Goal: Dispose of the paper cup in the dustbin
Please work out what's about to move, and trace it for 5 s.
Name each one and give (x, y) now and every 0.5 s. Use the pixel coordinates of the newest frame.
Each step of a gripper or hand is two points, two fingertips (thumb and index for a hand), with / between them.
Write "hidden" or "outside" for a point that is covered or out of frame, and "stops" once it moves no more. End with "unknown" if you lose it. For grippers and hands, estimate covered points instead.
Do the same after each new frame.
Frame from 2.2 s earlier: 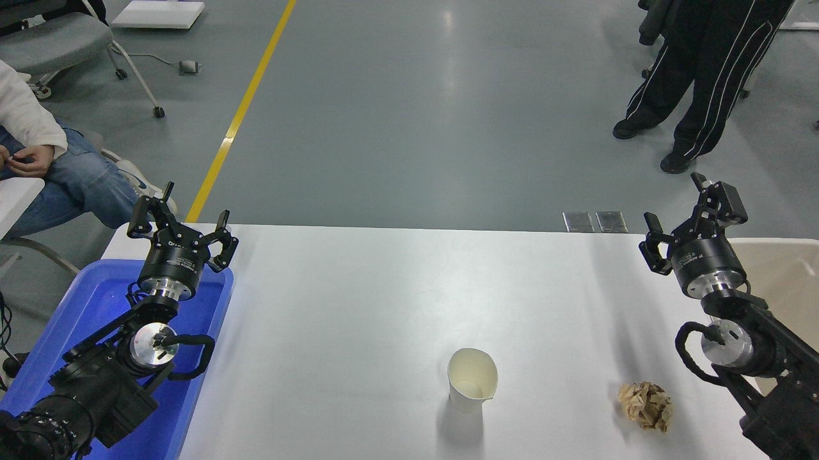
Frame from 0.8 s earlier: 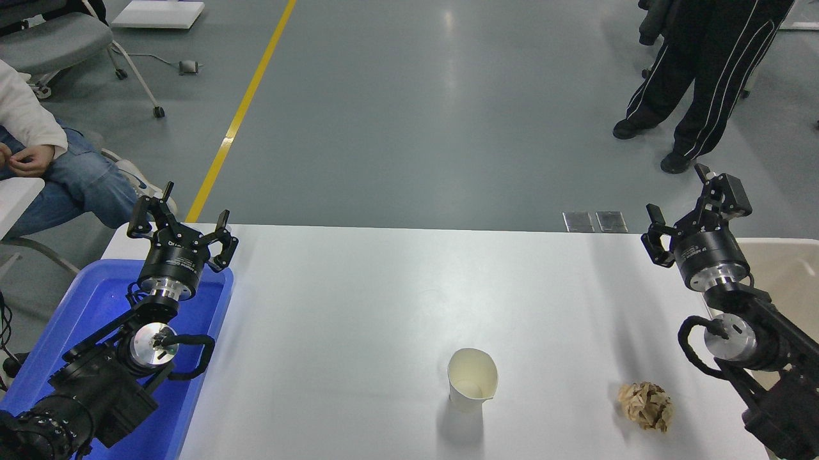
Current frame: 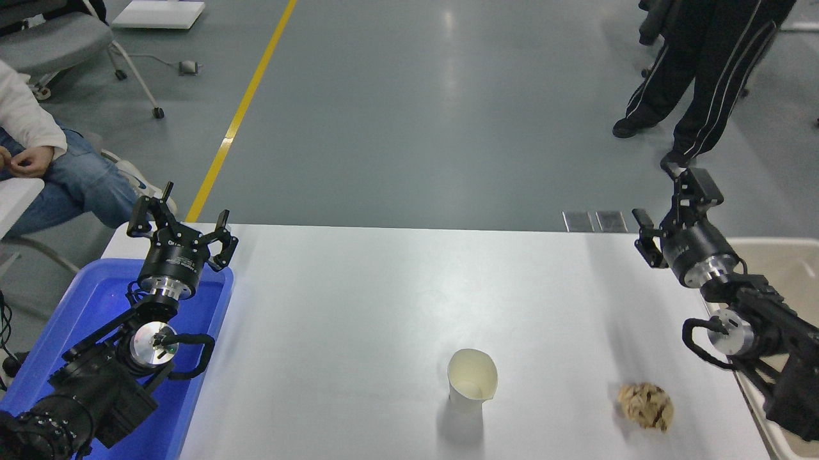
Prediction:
white paper cup: (471, 379) (471, 379) (471, 379) (471, 379) (471, 379) (471, 379) (472, 377) (471, 368) (466, 354) (427, 234) (429, 139)
right gripper: (636, 211)/(669, 164) (563, 210)/(563, 182) (486, 248)/(482, 241) (456, 312)/(445, 302) (460, 354)/(448, 344) (471, 371)/(460, 361) (482, 368)/(473, 360) (484, 356)/(477, 349) (481, 341)/(475, 335) (447, 227)/(444, 220) (455, 139)/(454, 131)

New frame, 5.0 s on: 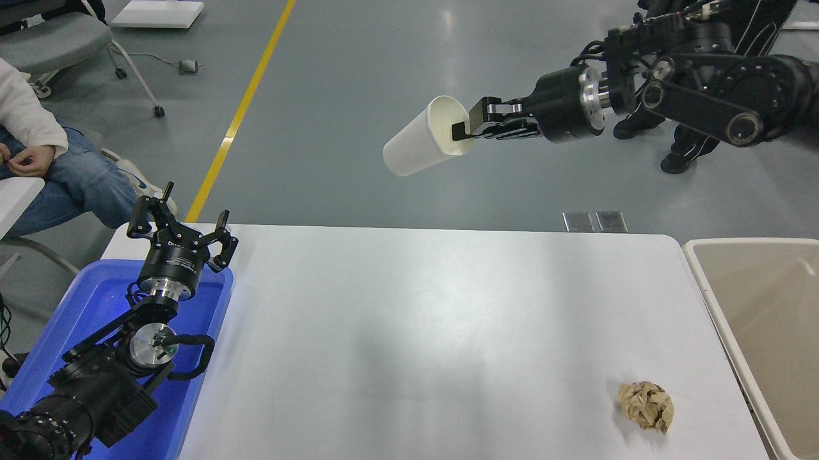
white paper cup: (429, 137) (587, 98) (720, 95) hidden hidden (813, 342) hidden hidden hidden hidden hidden
right gripper: (456, 137)/(454, 129) (612, 108)/(614, 100) (741, 110)/(745, 102) outside outside outside outside outside outside (717, 45)/(772, 10) (647, 130)/(690, 85)
human hand on the right: (12, 158)/(9, 166) (17, 158)/(18, 167) (24, 165)/(30, 175) (31, 173)/(46, 187) (29, 174)/(46, 187) (28, 174)/(46, 187) outside outside outside outside (69, 83)/(78, 91)

